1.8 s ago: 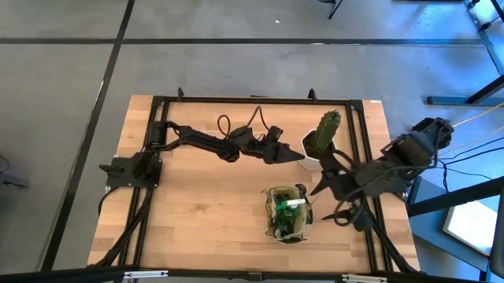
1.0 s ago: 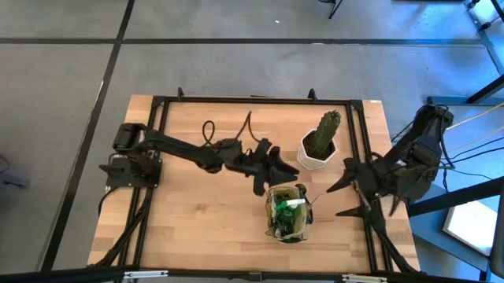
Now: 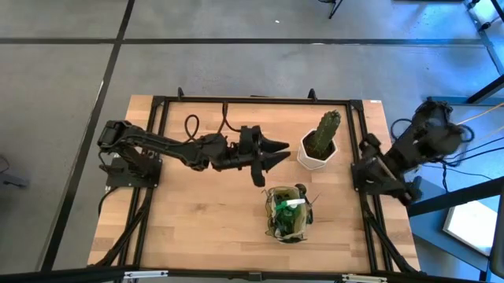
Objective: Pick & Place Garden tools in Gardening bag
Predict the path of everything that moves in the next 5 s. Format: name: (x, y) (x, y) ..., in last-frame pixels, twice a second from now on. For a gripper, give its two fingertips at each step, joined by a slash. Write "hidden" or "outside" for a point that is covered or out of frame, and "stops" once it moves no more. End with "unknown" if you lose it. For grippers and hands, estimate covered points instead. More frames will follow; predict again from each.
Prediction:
robot's right gripper: (366, 193)/(350, 170) (352, 203)/(338, 183) (354, 192)/(341, 174) (343, 198)/(332, 181) (335, 204)/(325, 187) (329, 195)/(322, 178) (323, 187)/(317, 171) (318, 177)/(314, 161) stops

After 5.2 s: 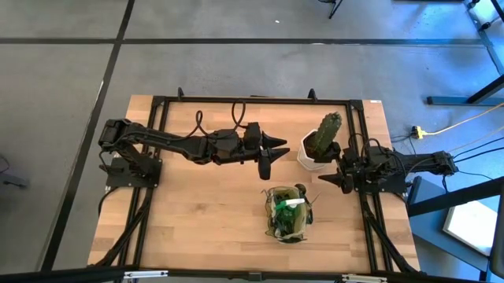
robot's left gripper: (287, 142)/(290, 149) (287, 142)/(290, 149) (287, 142)/(290, 149) (288, 145)/(290, 152) (273, 164)/(274, 173) (240, 162)/(240, 170) (215, 154)/(215, 161) (210, 153)/(210, 161) (200, 149)/(200, 157) stops

